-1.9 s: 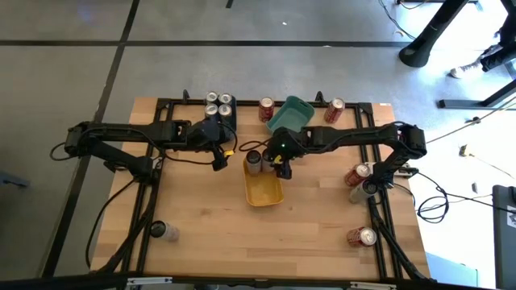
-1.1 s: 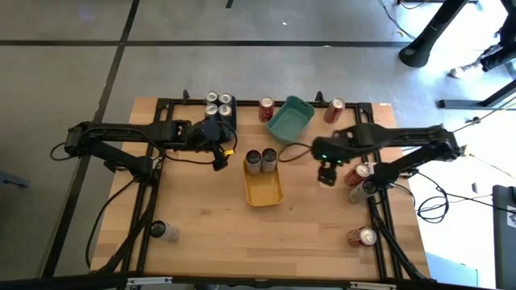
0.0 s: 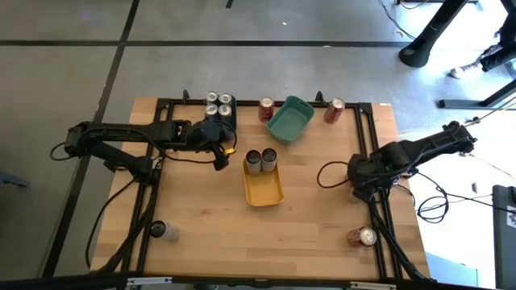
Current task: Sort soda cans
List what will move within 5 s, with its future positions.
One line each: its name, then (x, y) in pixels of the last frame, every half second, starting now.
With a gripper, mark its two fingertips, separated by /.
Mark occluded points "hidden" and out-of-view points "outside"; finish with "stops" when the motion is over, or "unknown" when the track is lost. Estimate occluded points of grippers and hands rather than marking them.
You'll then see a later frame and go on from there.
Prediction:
silver soda can: (363, 192) (363, 192) (361, 192) (359, 192) (343, 190) (305, 186) (275, 179) (267, 170) (266, 169) (264, 171) (270, 178)
robot's left gripper: (230, 135)/(236, 151) (230, 135)/(236, 151) (230, 136)/(236, 150) (230, 135)/(236, 150) (230, 137)/(236, 151) (241, 146)/(245, 163) (250, 154)/(251, 162) (250, 159)/(250, 159) (252, 166)/(252, 166) (249, 168)/(249, 169) (238, 163)/(238, 163)
robot's right gripper: (359, 190)/(367, 175) (365, 195)/(373, 180) (366, 196)/(373, 182) (365, 196)/(371, 185) (348, 193)/(353, 182) (316, 186)/(318, 173) (287, 184)/(287, 170) (282, 177)/(283, 162) (275, 171)/(277, 156) (270, 173)/(271, 158) (271, 183)/(272, 169)

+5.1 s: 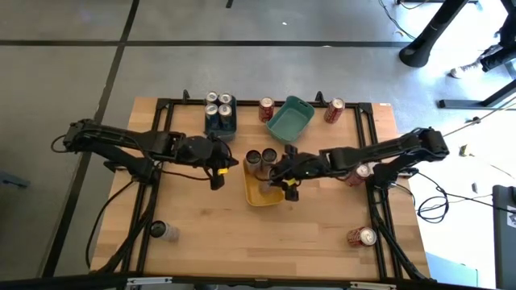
silver soda can: (164, 231) (164, 231) (164, 231) (164, 231) (164, 231) (164, 231) (164, 231) (164, 231) (164, 231) (166, 232) (187, 223)
robot's left gripper: (239, 163)/(239, 163) (238, 163)/(238, 163) (238, 163)/(238, 163) (247, 157)/(247, 162) (229, 163)/(227, 183) (184, 203)/(190, 217) (158, 223)/(171, 234) (154, 222)/(168, 234) (152, 229)/(166, 240) (155, 228)/(165, 238) (177, 220)/(186, 230)
robot's right gripper: (271, 182)/(271, 168) (270, 178)/(271, 163) (270, 178)/(271, 161) (289, 184)/(289, 165) (295, 183)/(297, 166) (296, 183)/(298, 167) (296, 186)/(297, 169) stops

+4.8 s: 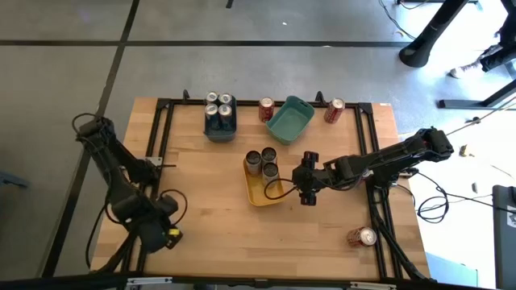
silver soda can: (169, 232) (214, 210) (241, 185) (256, 174) hidden hidden (256, 179) stops
robot's left gripper: (162, 227)/(172, 236) (204, 203)/(211, 213) (236, 172)/(240, 184) (243, 167)/(248, 179) (247, 167)/(253, 180) (253, 167)/(257, 181) (251, 164)/(257, 182) (245, 154)/(250, 174) (229, 150)/(236, 170) (229, 136)/(236, 154) (233, 125)/(235, 143)
robot's right gripper: (294, 187)/(296, 170) (294, 187)/(295, 170) (295, 184)/(295, 167) (295, 183)/(296, 166) (294, 183)/(295, 166) (293, 183)/(294, 166) (293, 183)/(294, 166) (294, 183)/(296, 166) (294, 164)/(297, 147) (308, 105)/(318, 92) (335, 94)/(349, 89)

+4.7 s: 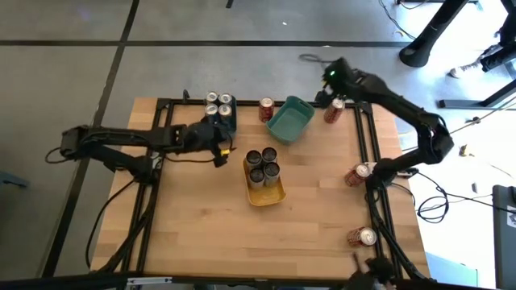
red soda can: (334, 110) (334, 110) (334, 110) (333, 109) (332, 109) (332, 109) (332, 109) (329, 107) (315, 96) (302, 103) (300, 107)
robot's left gripper: (230, 129)/(236, 147) (231, 117)/(234, 136) (230, 113)/(234, 130) (230, 113)/(234, 130) (230, 113)/(233, 131) (231, 117)/(233, 135) (231, 117)/(233, 135) (231, 117)/(233, 135) (232, 116)/(234, 134) (233, 118)/(235, 135) (234, 120)/(236, 137)
robot's right gripper: (324, 94)/(338, 84) (334, 96)/(348, 92) (330, 106)/(344, 103) (327, 105)/(341, 102) (326, 100)/(340, 97) (327, 101)/(342, 98) (326, 107)/(342, 104) (327, 106)/(339, 103) (311, 91)/(323, 86) (296, 107)/(306, 101) (295, 111)/(306, 104)

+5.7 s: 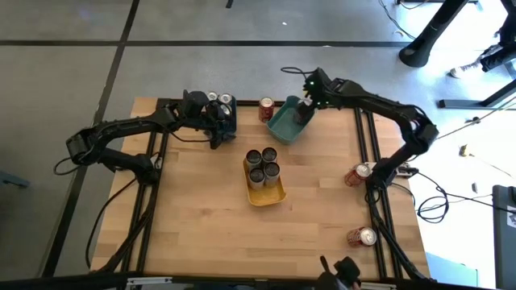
red soda can: (266, 110) (266, 110) (266, 110) (266, 110) (266, 110) (266, 110) (266, 110) (266, 110) (266, 110) (268, 106) (284, 105)
green plastic bin: (290, 119) (290, 119) (292, 121) (293, 123) (297, 126) stops
robot's right gripper: (302, 108)/(316, 98) (289, 124)/(302, 113) (291, 130)/(304, 119) (298, 134)/(310, 121) (314, 135)/(323, 120) (299, 116)/(310, 101) (266, 102)/(277, 90) (261, 108)/(271, 96) (260, 107)/(267, 98) (261, 104)/(268, 95) (277, 97)/(285, 87)

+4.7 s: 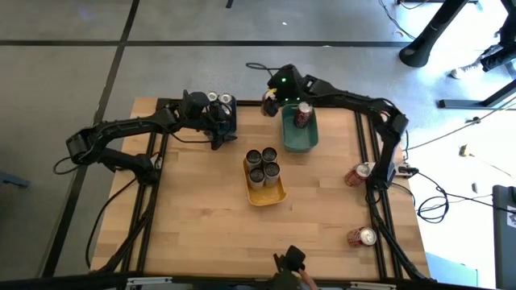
red soda can: (269, 103) (293, 106) (293, 115) (292, 122) stops
robot's right gripper: (264, 99)/(272, 90) (288, 101)/(297, 91) (287, 112)/(296, 102) (286, 116)/(295, 108) (286, 118)/(295, 111) (285, 119)/(295, 110) (293, 118)/(305, 108) (323, 145)/(334, 132) (342, 164)/(354, 151) (353, 173)/(366, 161) (349, 176)/(362, 165)

